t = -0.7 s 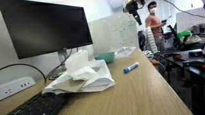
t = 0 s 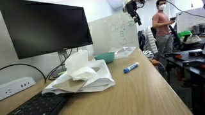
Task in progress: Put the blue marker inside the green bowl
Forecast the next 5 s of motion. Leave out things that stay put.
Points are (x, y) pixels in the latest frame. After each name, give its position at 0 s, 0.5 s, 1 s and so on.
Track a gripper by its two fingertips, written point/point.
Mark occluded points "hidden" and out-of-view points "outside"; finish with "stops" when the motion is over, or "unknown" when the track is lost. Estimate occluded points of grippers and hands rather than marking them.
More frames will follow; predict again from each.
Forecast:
blue marker: (131, 67) (131, 67) (131, 67) (131, 67) (131, 67) (131, 67) (131, 67) (132, 68) (132, 69) (128, 66) (120, 54)
gripper: (140, 25)/(137, 22) (140, 28)/(132, 29) (151, 32)/(138, 35) (151, 36)/(134, 39) (152, 44)/(135, 47) (152, 50)/(138, 53) (147, 55)/(134, 56) (145, 59)/(131, 60) (139, 65)/(134, 65) (134, 65)/(131, 65) (125, 54)/(123, 54)

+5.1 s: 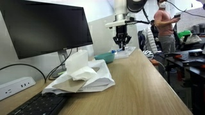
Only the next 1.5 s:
blue marker: (117, 50) (113, 47) (110, 44) hidden
gripper: (123, 51)/(121, 50) (117, 43)/(115, 43) (113, 44)/(111, 44) (111, 47)/(106, 47)

